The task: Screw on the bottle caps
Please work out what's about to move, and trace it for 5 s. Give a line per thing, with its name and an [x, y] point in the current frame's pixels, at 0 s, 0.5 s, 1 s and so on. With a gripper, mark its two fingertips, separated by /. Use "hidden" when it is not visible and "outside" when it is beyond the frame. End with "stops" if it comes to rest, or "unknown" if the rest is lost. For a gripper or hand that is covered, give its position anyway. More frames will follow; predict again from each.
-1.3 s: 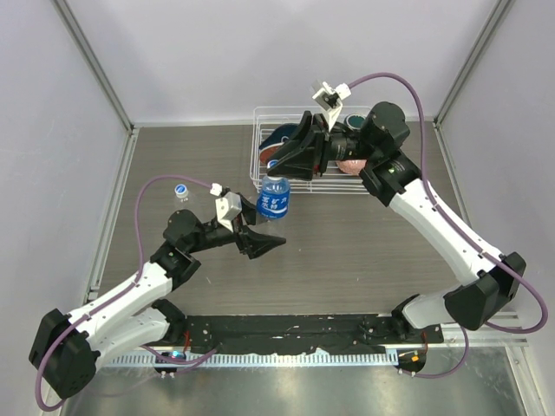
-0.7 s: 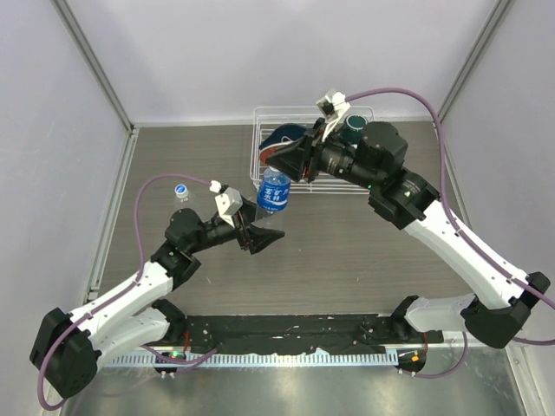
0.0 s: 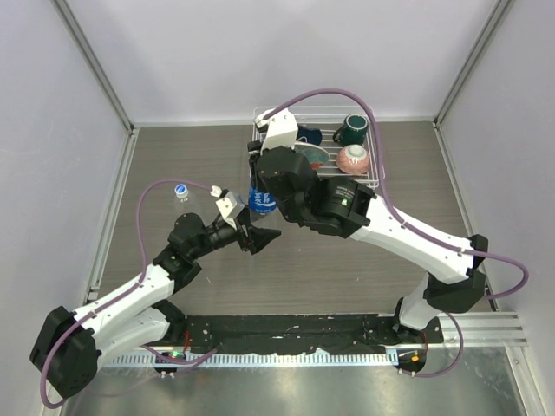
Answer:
clear bottle with blue label: [263, 197] [259, 196] [263, 204] [267, 212] [268, 213] [268, 212] [266, 210] [263, 205] stops
robot's left gripper: [270, 213]/[280, 230] [267, 206]/[278, 224] [275, 217]/[281, 238] [280, 225]/[283, 248] [280, 225]/[283, 248] [280, 226]/[283, 248] [279, 224]/[282, 247] [278, 223]/[282, 245] [272, 212]/[280, 231] [267, 210]/[278, 229] [266, 209]/[277, 228]
robot's right gripper: [255, 161]/[267, 157] [237, 168]/[265, 156] [287, 174]/[304, 142] [258, 195]/[260, 170] [254, 191]/[254, 174] [253, 187]/[253, 171] [252, 183]/[256, 162] [254, 182]/[255, 171] [246, 166]/[252, 159] [243, 169]/[258, 160] [244, 171]/[255, 163]

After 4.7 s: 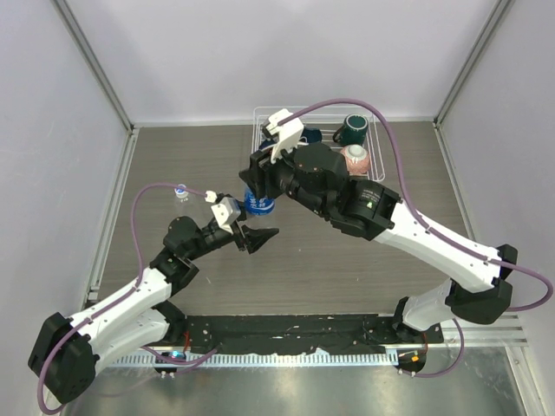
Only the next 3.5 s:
clear bottle with blue label: [259, 199] [262, 203] [261, 221] [254, 227] stops
robot's left gripper: [267, 209]/[278, 228] [257, 203]/[275, 230] [208, 181]/[239, 201] [185, 167]/[220, 173] [172, 157]/[209, 158] [165, 153]/[203, 154] [164, 153]/[202, 154] [157, 141]/[196, 140]
robot's right gripper: [244, 171]/[259, 162] [247, 176]/[257, 168] [243, 199]/[253, 191] [242, 202]/[251, 196] [241, 204]/[251, 199] [233, 210]/[247, 201] [229, 216]/[253, 199] [228, 190]/[258, 170]

